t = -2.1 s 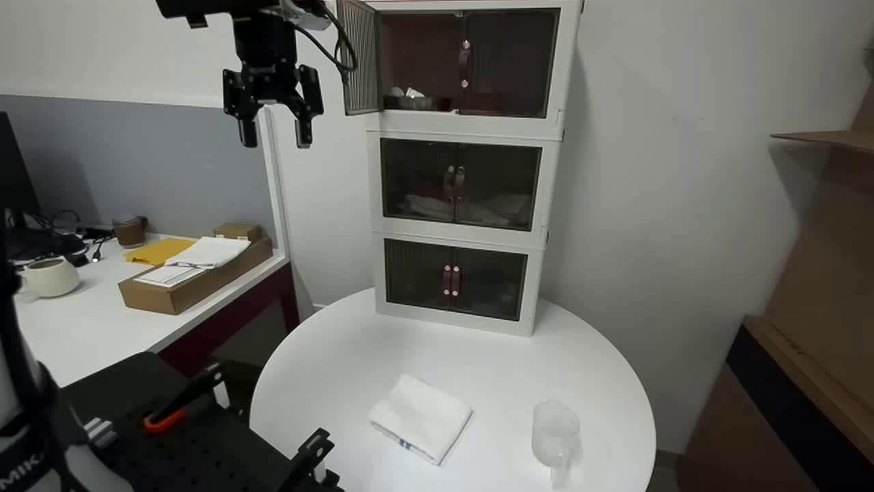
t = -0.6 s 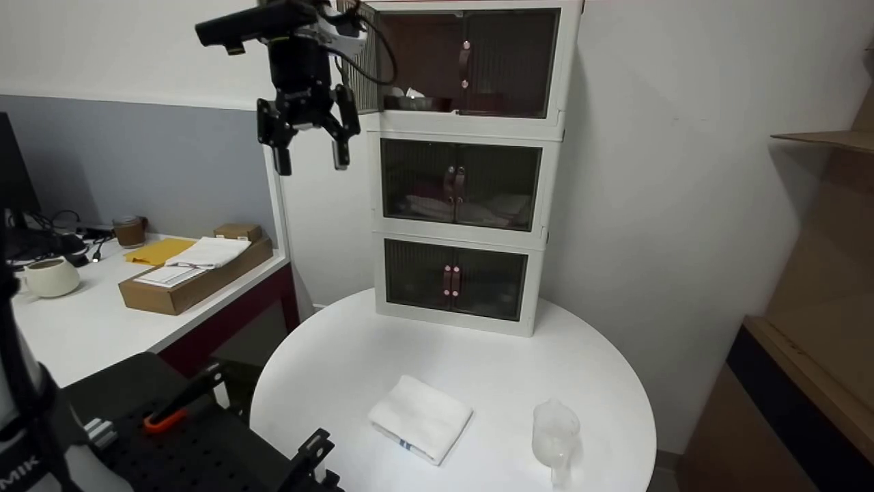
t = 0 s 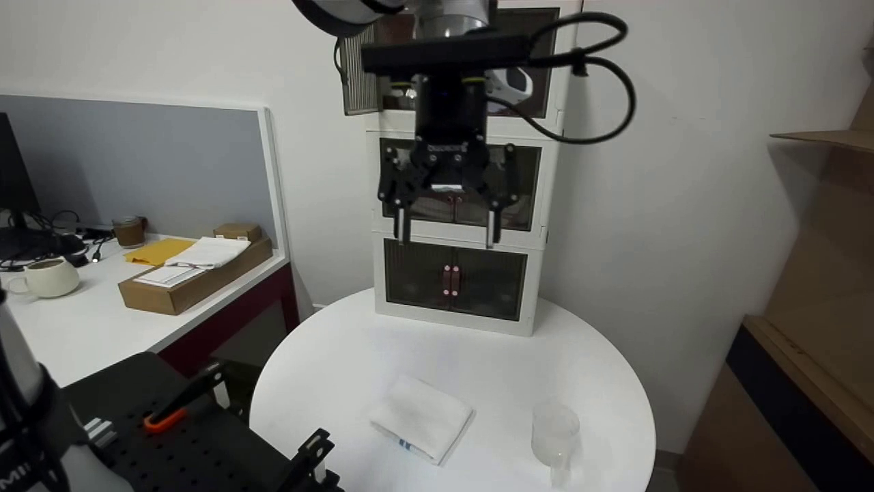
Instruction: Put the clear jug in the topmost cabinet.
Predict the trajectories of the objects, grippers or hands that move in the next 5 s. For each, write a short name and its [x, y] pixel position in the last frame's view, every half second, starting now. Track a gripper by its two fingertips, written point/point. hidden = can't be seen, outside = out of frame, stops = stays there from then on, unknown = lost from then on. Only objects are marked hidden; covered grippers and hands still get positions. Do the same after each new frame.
gripper: [493, 248]/[413, 246] [584, 308]/[498, 304] [606, 332]/[521, 326] [622, 324]/[536, 324] [651, 322]/[575, 331] [658, 402]/[585, 402] [645, 430]/[579, 427] [600, 437]/[542, 430] [579, 452]/[525, 444] [583, 456]/[530, 449] [585, 456]/[539, 450]

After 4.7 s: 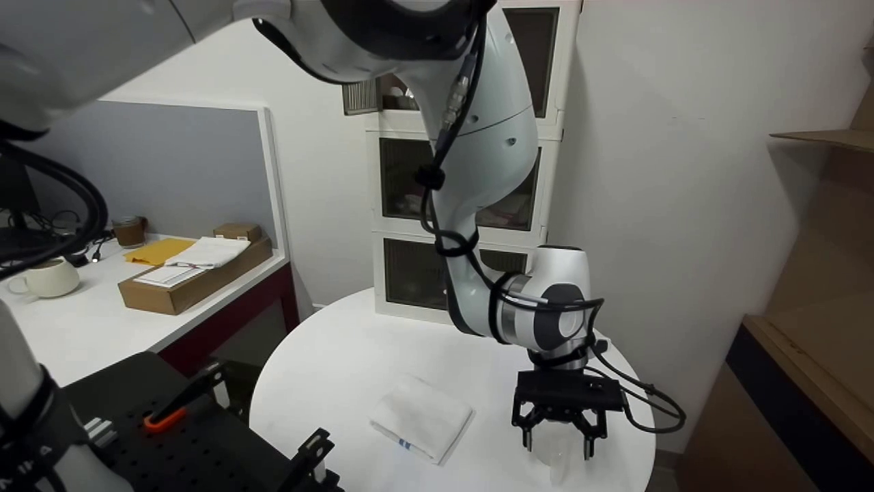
clear plastic jug: [556, 437] [556, 437] [556, 436] [571, 374] [551, 300] [512, 231] [472, 163] [456, 136] [439, 109] [434, 94] [436, 86]
gripper: [585, 455]/[533, 448] [579, 459]/[546, 455] [570, 458]/[555, 457] [587, 402]/[572, 402] [581, 296]/[567, 298] [535, 213]/[523, 216] [498, 163]/[487, 167] [469, 134]/[457, 135] [455, 112]/[443, 114] [444, 92]/[433, 94] [447, 87]/[436, 90]

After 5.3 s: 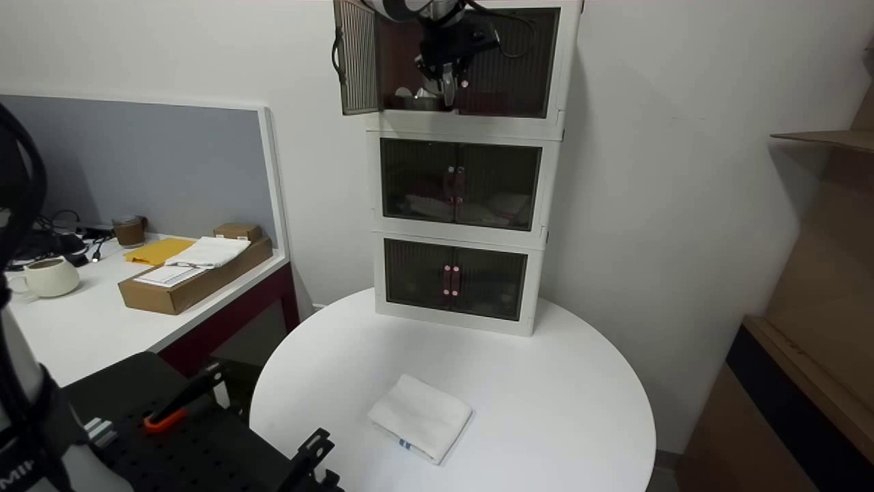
gripper: [455, 88]/[444, 91] [455, 87]/[444, 90] [454, 88]/[443, 90] [437, 97]/[427, 99] [446, 91]/[436, 93] [453, 92]/[442, 93] [455, 92]/[425, 95] [457, 86]/[423, 89] [461, 73]/[442, 75] [462, 75]/[453, 76] [458, 71]/[429, 78]

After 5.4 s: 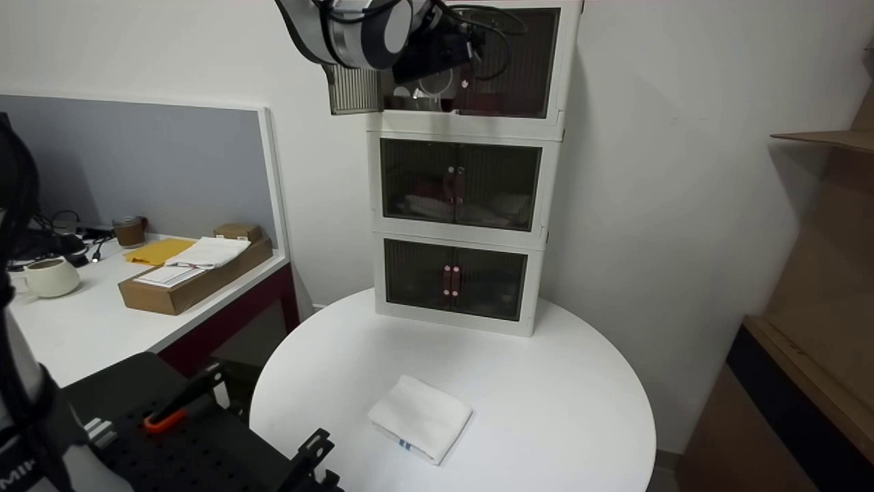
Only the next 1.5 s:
gripper: [478, 56]/[440, 69] [457, 112]/[417, 124] [456, 201]/[415, 199] [541, 260]/[479, 251]

